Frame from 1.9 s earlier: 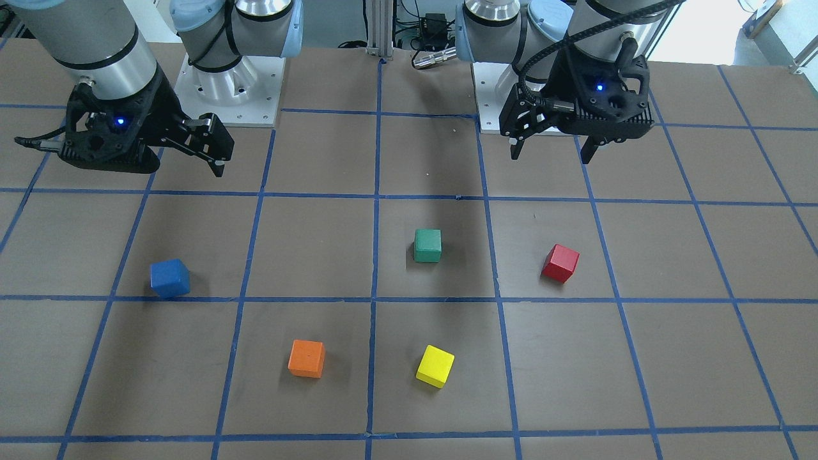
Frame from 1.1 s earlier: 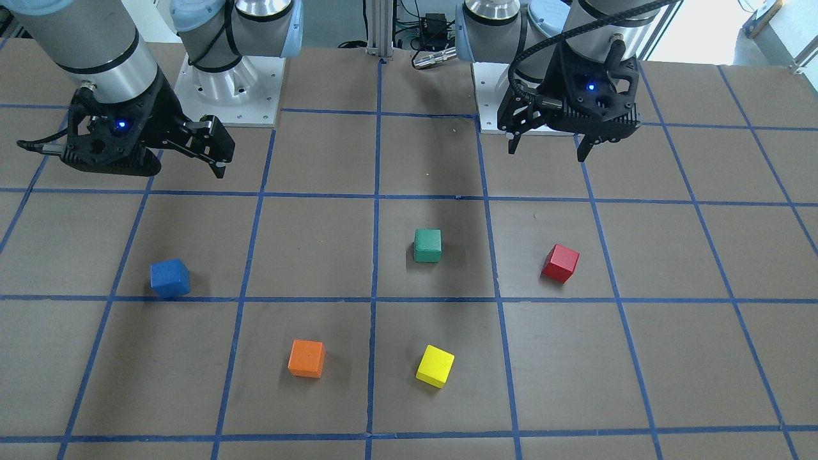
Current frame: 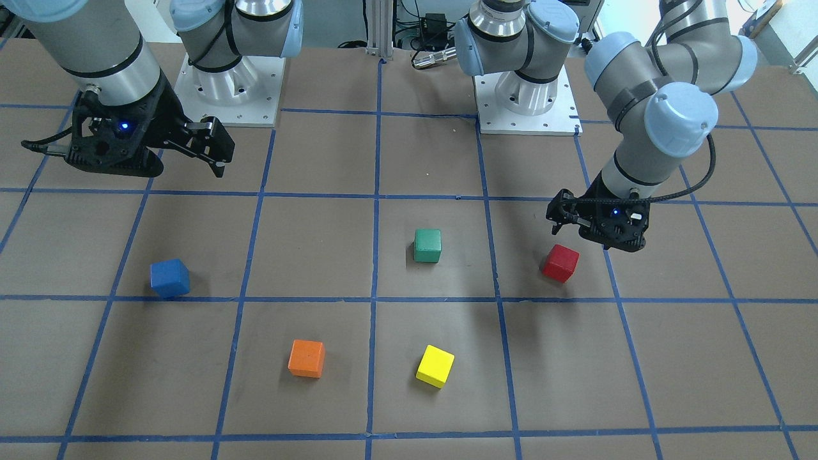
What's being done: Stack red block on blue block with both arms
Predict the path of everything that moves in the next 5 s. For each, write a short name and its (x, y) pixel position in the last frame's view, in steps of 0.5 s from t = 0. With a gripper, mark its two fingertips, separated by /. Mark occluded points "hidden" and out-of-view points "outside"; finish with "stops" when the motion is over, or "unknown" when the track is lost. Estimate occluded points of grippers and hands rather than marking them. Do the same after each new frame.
red block: (560, 263) (560, 263) (559, 266) (558, 268) (489, 273) (424, 278) (385, 282) (374, 293) (374, 300) stops
robot's left gripper: (602, 245)/(555, 231) (588, 257)/(545, 243) (580, 266)/(540, 253) (571, 272)/(546, 265) (523, 281)/(494, 277) (433, 275)/(404, 271) (389, 280)/(362, 278) (386, 294)/(359, 292) (405, 301)/(358, 298) (447, 273)/(393, 267) (546, 210)/(488, 201)
robot's right gripper: (219, 172)/(156, 167) (218, 172)/(155, 166) (214, 176)/(151, 170) (211, 173)/(148, 167) (211, 172)/(147, 165) (210, 180)/(145, 175) (213, 187)/(148, 181) (218, 189)/(157, 184) (220, 191)/(159, 186) (222, 203)/(160, 198) (264, 231)/(204, 226)

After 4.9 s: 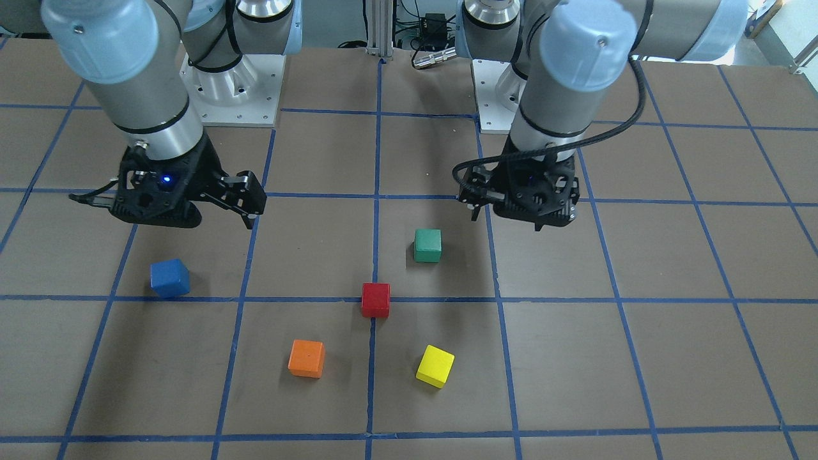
red block: (374, 300) (374, 300) (374, 300) (374, 300) (374, 300) (370, 299) (359, 295) (335, 289) (256, 272) (178, 255) (159, 257)
robot's left gripper: (532, 226)/(474, 217) (565, 166)/(505, 160) (559, 169)/(500, 163) (573, 169)/(512, 164) (577, 163)/(516, 158) (587, 158)/(525, 155) stops
robot's right gripper: (249, 223)/(189, 218) (334, 261)/(280, 258) (379, 274)/(329, 272) (390, 285)/(343, 284) (392, 293)/(346, 292) (397, 293)/(352, 293) (388, 299)/(361, 299) (351, 286)/(321, 284) (245, 252)/(213, 251) (182, 243)/(149, 246) (173, 259)/(141, 264)

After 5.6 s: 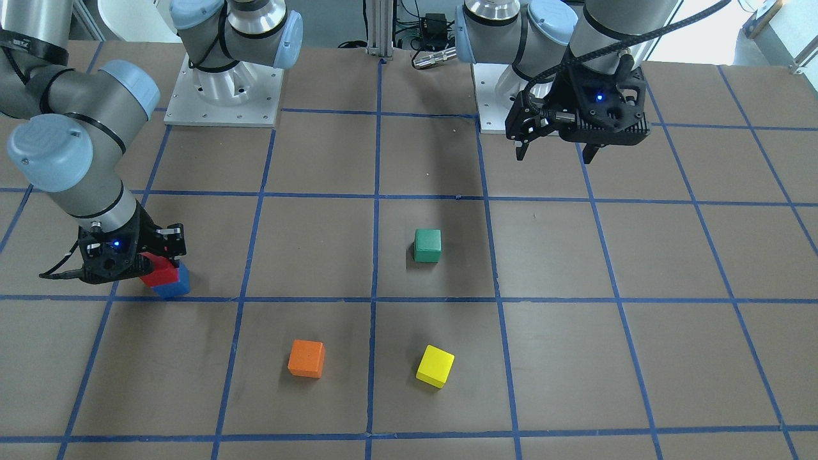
robot's right gripper: (176, 264)/(145, 270) (170, 263)/(139, 269) (170, 263)/(139, 268) (172, 263)/(142, 269) (173, 264)/(143, 269) (173, 264)/(143, 270) (176, 264)/(143, 270) (181, 261)/(130, 270) (172, 245)/(117, 251) (165, 196)/(104, 197) (209, 166)/(145, 165)

